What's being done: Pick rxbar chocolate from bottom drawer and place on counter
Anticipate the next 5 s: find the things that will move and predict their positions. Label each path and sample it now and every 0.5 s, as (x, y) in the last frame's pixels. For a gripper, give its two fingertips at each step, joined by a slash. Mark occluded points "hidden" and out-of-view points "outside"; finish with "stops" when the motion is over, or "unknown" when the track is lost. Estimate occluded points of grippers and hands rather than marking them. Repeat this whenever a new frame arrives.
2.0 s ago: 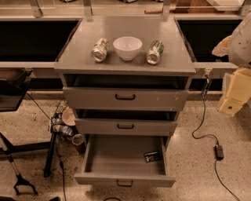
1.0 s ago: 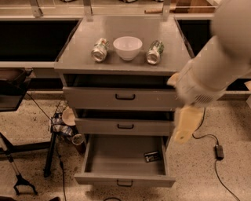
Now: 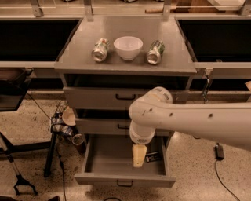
robot gripper: (138, 166)/(136, 120) (136, 163)/(134, 118) (134, 163)/(132, 119) (136, 162)/(135, 125) (143, 170)/(144, 136) (147, 175)/(148, 142) (149, 175)/(149, 144) (148, 172)/(150, 143) (150, 170)/(151, 143) (152, 168)/(152, 143) (152, 168)/(153, 144)

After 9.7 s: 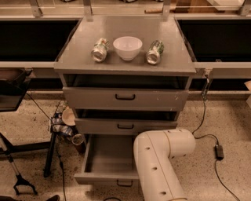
black rxbar chocolate bar: hidden hidden hidden hidden hidden (156, 156) (160, 153) (167, 148) (175, 142) (182, 132) (183, 133)
robot gripper: (153, 164)/(151, 149) (153, 163)/(151, 151) (153, 161)/(151, 152) (154, 162)/(152, 152) (155, 163)/(153, 153) (158, 163)/(156, 153) (163, 161)/(161, 150) (171, 156)/(168, 144) (180, 149)/(177, 136) (187, 141)/(185, 126) (187, 141)/(186, 126)

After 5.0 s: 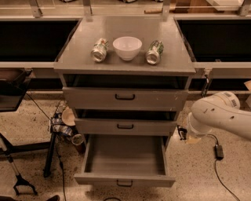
black rxbar chocolate bar: (183, 133) (184, 117) (190, 97) (197, 76) (200, 61) (192, 48) (169, 30) (148, 14) (133, 5) hidden (117, 0)
robot gripper: (187, 141)/(186, 126) (187, 127)/(184, 109) (189, 108)/(188, 87) (194, 87)/(194, 65) (197, 73)/(197, 50) (190, 60)/(191, 35) (168, 43)/(168, 16) (147, 28)/(148, 2) (134, 16)/(134, 0) (124, 5)/(123, 0) (119, 5)/(117, 0)

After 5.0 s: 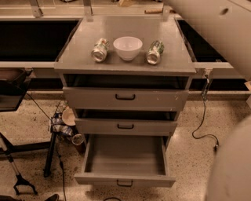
black rxbar chocolate bar: (117, 0) (109, 0) (103, 1) (96, 2) (90, 4) (82, 6) (76, 9) (72, 13) (68, 15) (66, 22) (68, 27)
robot gripper: (119, 5)/(117, 0) (111, 5)/(109, 0) (105, 7)/(103, 0) (100, 9)/(97, 0) (94, 10)/(91, 0) (87, 15)/(81, 0) (82, 20)/(74, 2) (78, 23)/(69, 5) (74, 26)/(64, 7) (72, 31)/(61, 13) (75, 36)/(63, 19)

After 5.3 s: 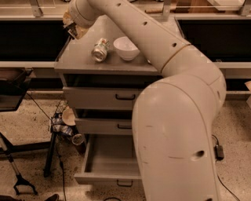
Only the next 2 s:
black rxbar chocolate bar: (71, 30) (70, 33) (69, 36) (68, 39) (68, 41)
robot gripper: (78, 38)/(65, 23) (77, 41)/(64, 27) (75, 43)/(63, 30) (75, 44)/(61, 31) (76, 43)/(58, 29)

